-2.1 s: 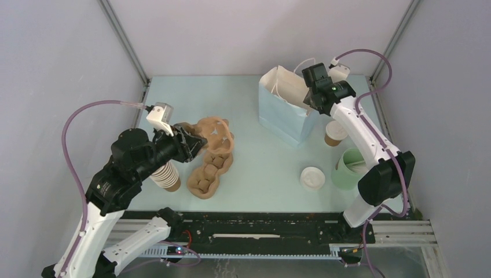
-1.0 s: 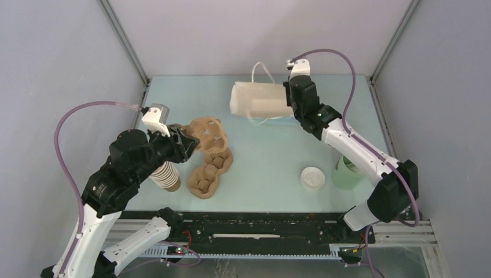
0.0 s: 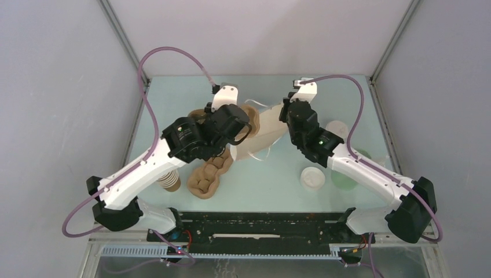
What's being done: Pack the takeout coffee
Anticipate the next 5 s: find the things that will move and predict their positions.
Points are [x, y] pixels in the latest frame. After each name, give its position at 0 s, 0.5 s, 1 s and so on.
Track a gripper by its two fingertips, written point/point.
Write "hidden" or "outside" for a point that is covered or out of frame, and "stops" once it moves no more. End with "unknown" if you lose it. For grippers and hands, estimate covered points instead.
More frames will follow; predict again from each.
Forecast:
light blue paper bag: [261, 132] [265, 135] [269, 137] [271, 137] [270, 140] [271, 141] [272, 141] [271, 143] [270, 143] [267, 140] [261, 136]
brown pulp cup carrier: [225, 124] [232, 123] [230, 122] [230, 127] [247, 131] [256, 125] [265, 121] [275, 130] [277, 133] [269, 137] [261, 136]
robot's left gripper: [218, 124]/[228, 125] [223, 127]/[233, 127] [227, 131]/[238, 131] [202, 125]/[212, 125] [243, 142]/[251, 144] [249, 121]/[252, 119] [262, 127]/[264, 125] [267, 133]/[270, 132] [272, 135]/[275, 134] [261, 143]/[266, 141] [252, 137]/[259, 135]
robot's right gripper: [286, 101]/[286, 101] [291, 107]/[291, 107] [296, 105]/[296, 105] [301, 106]/[301, 106] [296, 112]/[296, 112] [295, 112]/[295, 112] [298, 110]/[298, 110] [296, 110]/[296, 110] [296, 109]/[296, 109] [298, 108]/[298, 108] [295, 112]/[295, 112]

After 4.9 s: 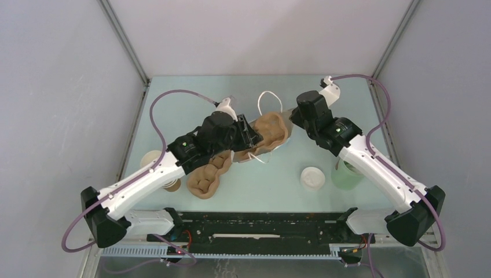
light blue paper bag: [262, 137] [259, 134] [258, 133] [257, 132] [255, 132] [252, 131] [250, 130] [249, 129] [251, 129] [256, 132] [261, 139]
brown pulp cup carrier: [261, 137] [260, 133] [258, 132] [256, 132] [253, 133] [252, 133] [251, 133] [250, 133] [252, 133] [255, 135] [261, 139]
robot's left gripper: [253, 139]/[261, 137] [251, 134]/[259, 133] [248, 135]/[256, 135] [247, 134]/[255, 134] [243, 133]/[251, 134] [240, 133]/[250, 134] [235, 133]/[258, 135] [218, 127]/[242, 127] [215, 137]/[229, 138] [227, 132]/[228, 132] [238, 150]/[238, 150]
robot's right gripper: [296, 111]/[296, 111] [294, 112]/[294, 112] [293, 113]/[293, 113] [291, 112]/[291, 112] [289, 112]/[289, 112] [287, 110]/[287, 110] [285, 110]/[285, 110] [285, 109]/[285, 109] [285, 110]/[285, 110] [285, 114]/[285, 114] [288, 137]/[288, 137]

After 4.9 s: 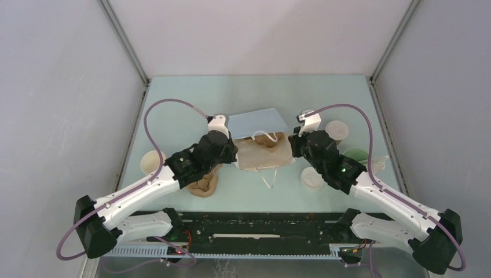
light blue paper bag: [262, 139] [261, 139] [264, 137] [265, 136] [266, 136] [267, 136] [268, 137] [269, 138] [272, 140] stops
robot's left gripper: [236, 148]/[236, 148] [236, 153]/[236, 153] [238, 151]/[238, 151] [242, 151]/[242, 151] [245, 151]/[245, 151] [245, 151]/[245, 151] [245, 152]/[245, 152] [248, 150]/[248, 150] [260, 155]/[260, 155] stops
robot's right gripper: [289, 137]/[289, 137] [290, 135]/[290, 135] [298, 148]/[312, 148] [288, 160]/[295, 162] [279, 141]/[285, 147] [280, 135]/[284, 139] [281, 138]/[281, 138] [282, 141]/[282, 141] [280, 142]/[280, 142] stops

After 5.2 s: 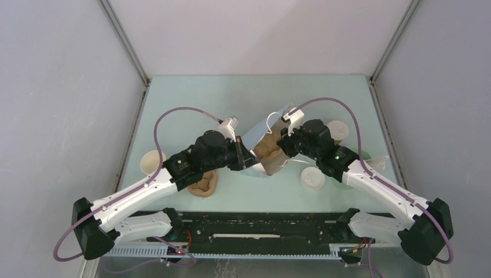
robot's left gripper: [258, 160]/[258, 160] [258, 160]/[258, 160] [256, 159]/[256, 159] [256, 160]/[256, 160] [258, 169]/[258, 169] [258, 169]/[258, 169] [260, 169]/[260, 169] [260, 169]/[260, 169] [259, 169]/[259, 169] [254, 156]/[254, 156] [251, 158]/[251, 158]
robot's right gripper: [277, 143]/[279, 141] [276, 138]/[280, 135] [284, 139]/[298, 131] [284, 142]/[300, 141] [287, 157]/[296, 157] [285, 151]/[285, 151] [289, 154]/[289, 154] [286, 151]/[286, 151] [286, 140]/[287, 141] [289, 157]/[300, 156] [305, 135]/[325, 132]

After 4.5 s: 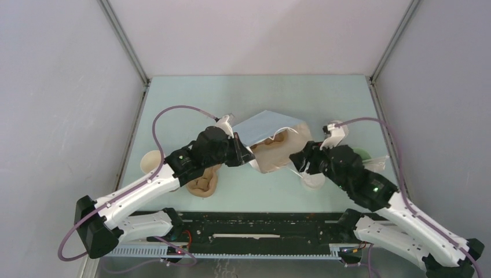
light blue paper bag: [272, 141] [270, 141] [269, 141] [268, 142] [268, 143] [257, 152] [255, 151] [255, 151] [254, 149] stops
brown pulp cup carrier: [266, 137] [265, 138] [265, 139] [266, 141] [267, 143] [259, 158] [257, 160] [257, 159] [256, 158] stops
robot's left gripper: [253, 156]/[253, 156] [251, 158]/[251, 158] [247, 153]/[247, 153] [243, 154]/[243, 154] [240, 150]/[240, 150] [226, 156]/[238, 148] [196, 126]/[219, 128] [225, 104]/[247, 107] [242, 98]/[254, 101] [232, 105]/[252, 109] [247, 104]/[247, 104]
robot's right gripper: [290, 156]/[302, 155] [303, 136]/[323, 133] [296, 129]/[296, 129] [294, 128]/[294, 128] [296, 131]/[296, 131] [285, 137]/[285, 137] [283, 133]/[283, 133] [281, 133]/[282, 133] [280, 122]/[281, 122] [278, 126]/[278, 126] [281, 118]/[284, 116]

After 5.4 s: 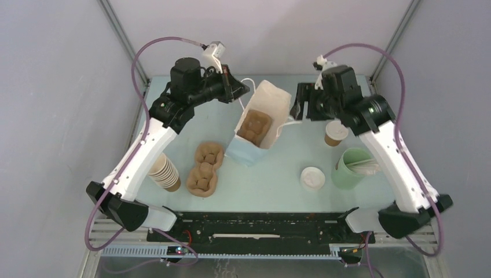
light blue paper bag: [259, 124] [256, 132] [265, 130] [261, 132] [277, 129] [270, 150] [268, 145] [264, 142] [257, 140] [249, 139] [245, 138]
brown pulp cup carrier: [254, 128] [252, 144] [261, 133] [257, 134] [282, 135] [265, 156] [267, 152] [265, 148] [256, 147] [247, 145] [242, 144]
robot's left gripper: [249, 89]/[249, 89] [257, 94]/[257, 94] [260, 93]/[260, 93] [260, 94]/[260, 94] [256, 98]/[256, 98] [242, 115]/[242, 115] [233, 110]/[233, 110] [235, 117]/[235, 117] [228, 110]/[228, 110] [227, 112]/[227, 112] [227, 114]/[228, 114]
robot's right gripper: [291, 112]/[311, 112] [298, 119]/[318, 127] [290, 113]/[300, 119] [277, 119]/[296, 128] [296, 108]/[296, 108] [294, 121]/[294, 121] [290, 110]/[290, 110] [278, 119]/[278, 119] [269, 117]/[269, 117] [277, 114]/[278, 114] [304, 126]/[324, 121]

